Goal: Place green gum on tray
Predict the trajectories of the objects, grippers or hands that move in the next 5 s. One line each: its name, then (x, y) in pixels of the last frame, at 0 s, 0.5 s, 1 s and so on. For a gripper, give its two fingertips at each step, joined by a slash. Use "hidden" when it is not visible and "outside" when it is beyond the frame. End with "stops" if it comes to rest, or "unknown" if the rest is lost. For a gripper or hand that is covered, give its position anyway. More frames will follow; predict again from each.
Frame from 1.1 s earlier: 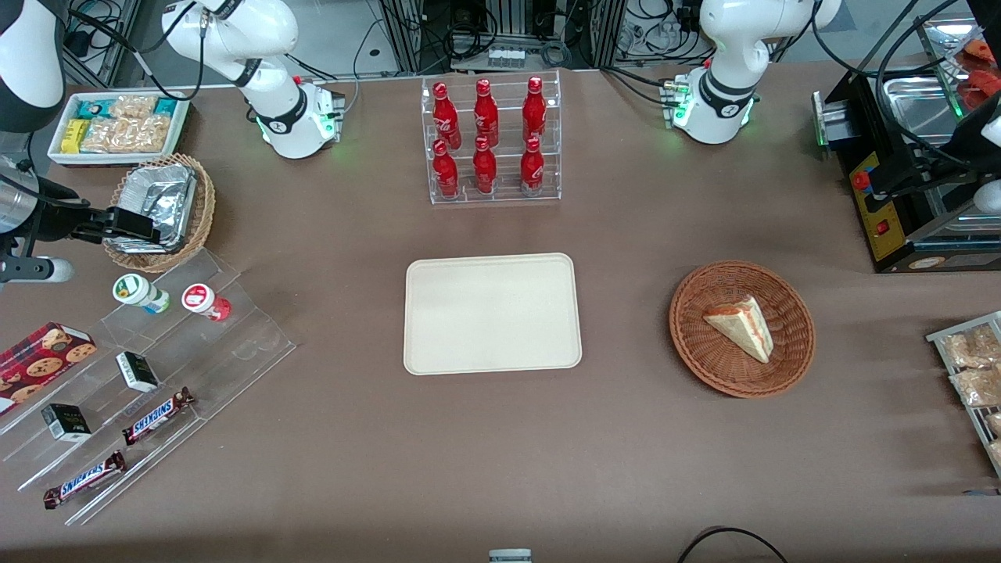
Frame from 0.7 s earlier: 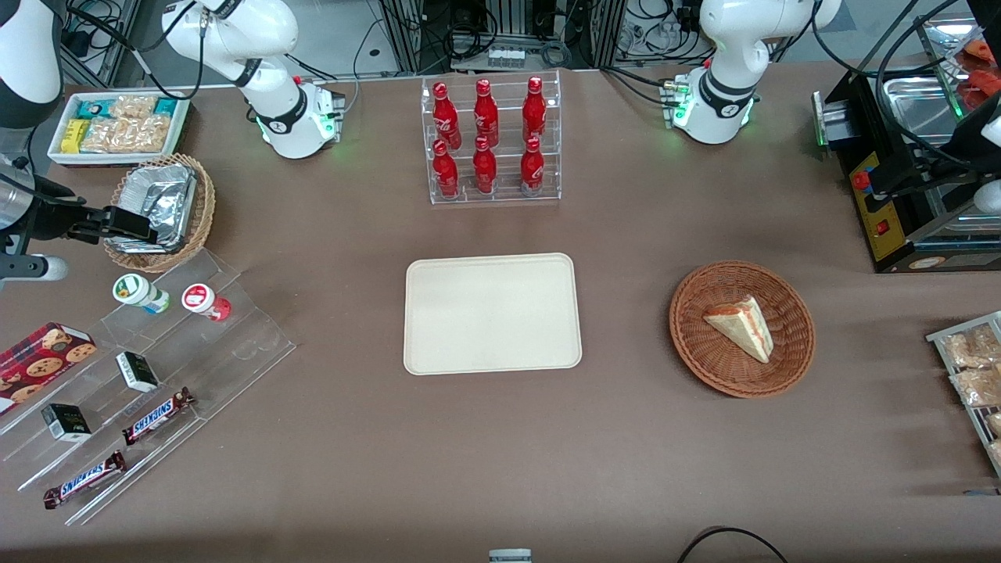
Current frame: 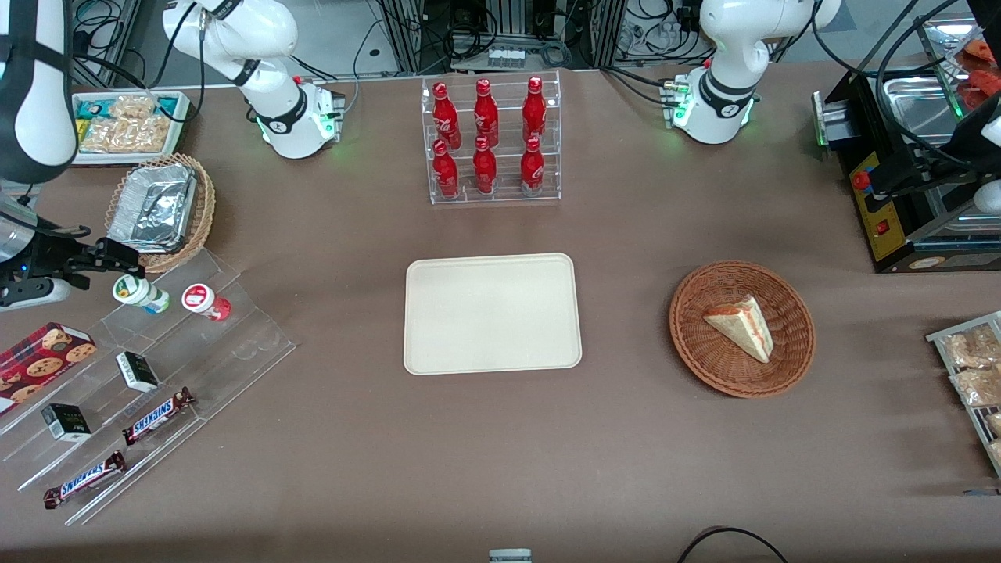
green gum canister: (141, 292) (141, 292) (141, 292) (141, 292) (141, 292) (141, 292) (140, 293) (137, 291) (145, 276) (241, 271) (325, 275)
gripper: (91, 284)/(142, 274) (94, 298)/(142, 277) (101, 292)/(148, 270) (110, 292)/(156, 271) (111, 296)/(157, 275) (111, 297)/(156, 276) (123, 295)/(151, 282) (116, 294)/(144, 280) (124, 282)/(153, 263) (228, 269)/(257, 253) (344, 264)/(373, 253)

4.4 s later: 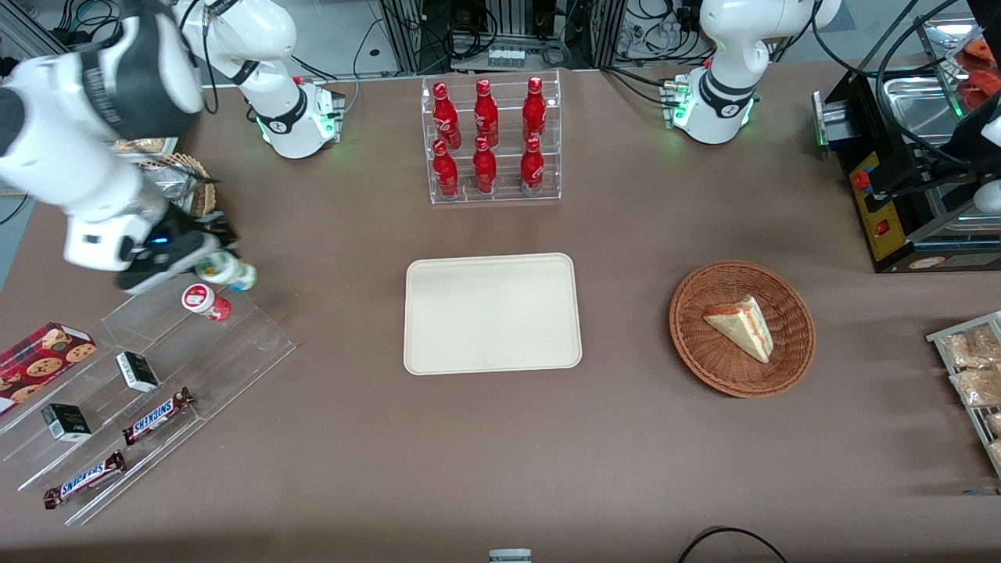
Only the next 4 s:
green gum canister: (228, 271) (312, 275) (396, 279) (476, 283) (482, 286) (487, 289) stops
gripper: (208, 272)/(237, 256) (327, 264)/(355, 252) (419, 269)/(446, 262) (462, 275)/(487, 272) (473, 283)/(498, 280) (481, 285)/(505, 284) (470, 289)/(509, 288) (448, 289)/(491, 290) (204, 257)/(258, 255)

